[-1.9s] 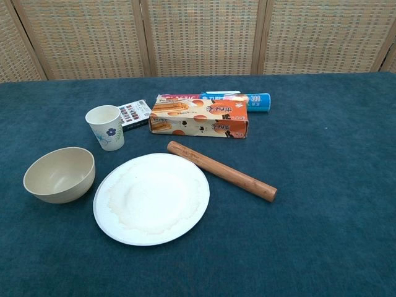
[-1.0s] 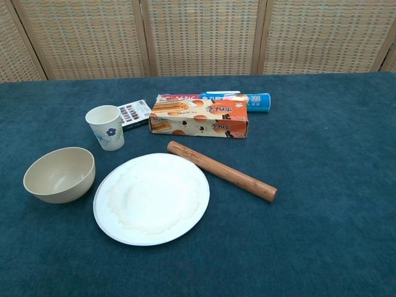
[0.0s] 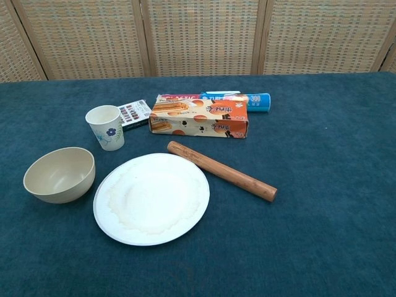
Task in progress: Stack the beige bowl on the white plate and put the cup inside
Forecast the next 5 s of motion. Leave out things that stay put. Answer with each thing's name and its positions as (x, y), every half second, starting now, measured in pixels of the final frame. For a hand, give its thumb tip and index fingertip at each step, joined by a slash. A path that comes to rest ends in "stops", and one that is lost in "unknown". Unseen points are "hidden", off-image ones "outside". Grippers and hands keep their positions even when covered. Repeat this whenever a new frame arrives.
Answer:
beige bowl: (60, 175) (60, 175) (60, 175) (61, 174) (55, 167) (64, 155) (90, 154) (131, 162) (148, 171) (151, 177) (153, 179)
five-fingered robot hand: outside outside (8, 201)/(27, 174) (26, 196)/(33, 182) (33, 190)/(33, 183) (38, 181)/(37, 174) (69, 179)/(67, 173) (108, 186)/(107, 180) (127, 195)/(125, 189) (123, 200)/(134, 183) (107, 179)/(131, 151)

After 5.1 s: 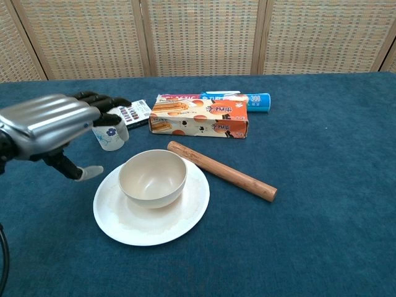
floral paper cup: (106, 127) (106, 127) (106, 127) (105, 127) (105, 127) (103, 115) (126, 110) (138, 128) (139, 153) (140, 167) (145, 173)
five-fingered robot hand: (102, 169)/(126, 140) (62, 124)/(80, 102) (78, 134)/(88, 120) (89, 136)/(94, 125) (94, 132)/(93, 126) (93, 128)/(92, 124) (111, 123)/(110, 116) (123, 139)/(121, 131) (123, 162)/(122, 154) (123, 171)/(124, 165) (118, 161)/(125, 154)

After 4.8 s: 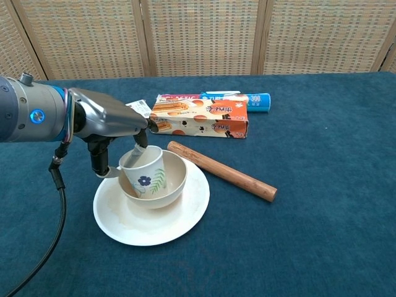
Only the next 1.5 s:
five-fingered robot hand: (122, 172)/(126, 166) (112, 145)/(125, 136) (85, 128)/(107, 104) (7, 145)/(38, 73)

